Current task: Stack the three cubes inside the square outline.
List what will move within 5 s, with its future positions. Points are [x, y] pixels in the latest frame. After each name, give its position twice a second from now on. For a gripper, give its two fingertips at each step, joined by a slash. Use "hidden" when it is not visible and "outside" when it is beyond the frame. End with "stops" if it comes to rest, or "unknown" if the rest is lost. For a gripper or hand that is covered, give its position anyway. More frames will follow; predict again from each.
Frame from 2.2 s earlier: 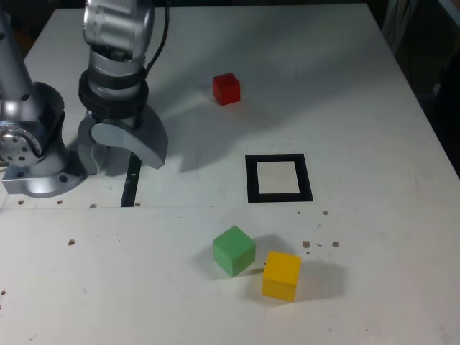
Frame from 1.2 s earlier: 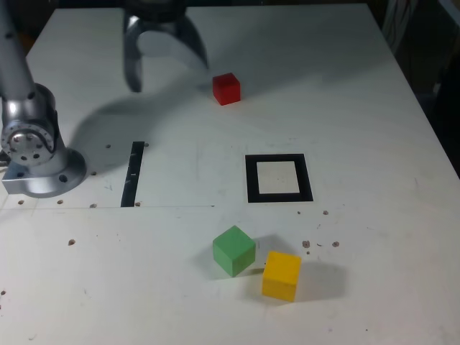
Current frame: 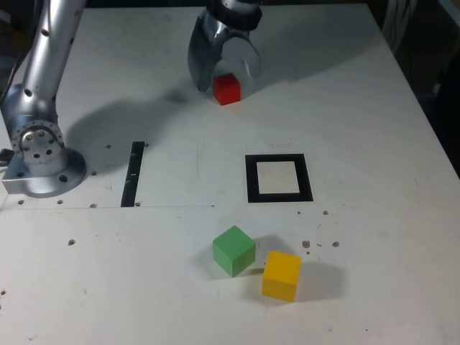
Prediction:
red cube: [226, 89] [226, 89] [225, 89] [235, 77] [257, 114] [268, 153] [273, 162] [276, 165] [277, 166] hidden hidden
gripper: [241, 88]/[202, 85] [229, 96]/[205, 95] [227, 99]/[213, 99] [234, 86]/[219, 86] [267, 145]/[249, 143] [270, 162]/[253, 160] [281, 172]/[259, 168] [307, 177]/[258, 168] [301, 162]/[243, 148] [320, 189]/[247, 161] [308, 287]/[232, 247]

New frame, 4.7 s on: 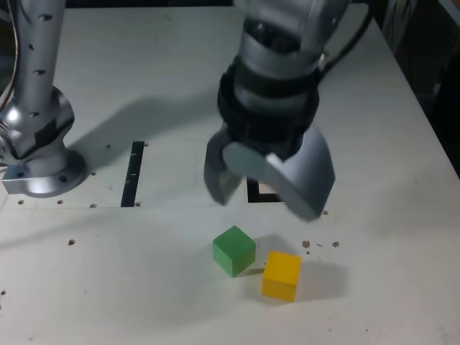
yellow cube: [281, 276] [281, 276] [281, 276] [281, 276] [281, 276] [283, 279] [283, 272] [283, 236] [277, 187] [271, 138] [274, 140]
gripper: [311, 227]/[235, 193] [302, 292]/[230, 251] [305, 316]/[237, 276] [308, 320]/[241, 281] [311, 312]/[251, 277] [292, 300]/[262, 283] [279, 289]/[267, 282] [288, 235]/[277, 229] [261, 126]/[250, 124] [266, 147]/[255, 145] [269, 152]/[259, 151]

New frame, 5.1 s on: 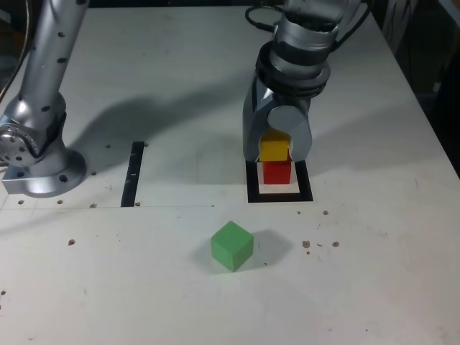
green cube: [232, 246] [232, 246] [232, 246] [232, 246] [232, 246] [232, 246] [232, 246] [222, 236] [224, 189] [238, 94] [249, 106]
gripper: [269, 153]/[259, 152] [278, 159]/[261, 156] [313, 166]/[259, 157] [310, 139]/[246, 127] [269, 219]/[208, 176] [256, 276]/[205, 234] [231, 255]/[211, 238] [220, 248]/[209, 239] [218, 216]/[207, 208] [242, 102]/[230, 100] [247, 115]/[236, 113]

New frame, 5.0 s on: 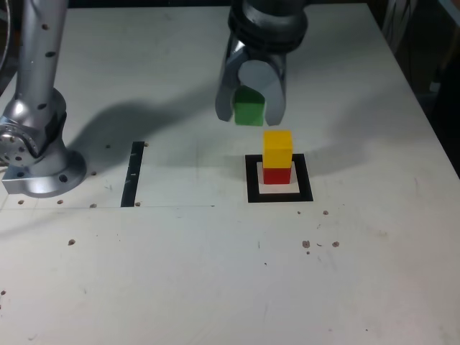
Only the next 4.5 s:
green cube: [249, 106] [263, 114] [270, 118] [277, 122] [277, 124] stops
gripper: [247, 115]/[236, 113] [262, 128]/[251, 126] [273, 132]/[262, 129] [275, 134]/[262, 131] [281, 136]/[263, 133] [285, 139]/[262, 134] [300, 143]/[262, 135] [320, 145]/[260, 132] [311, 95]/[239, 87] [217, 86]/[147, 80]

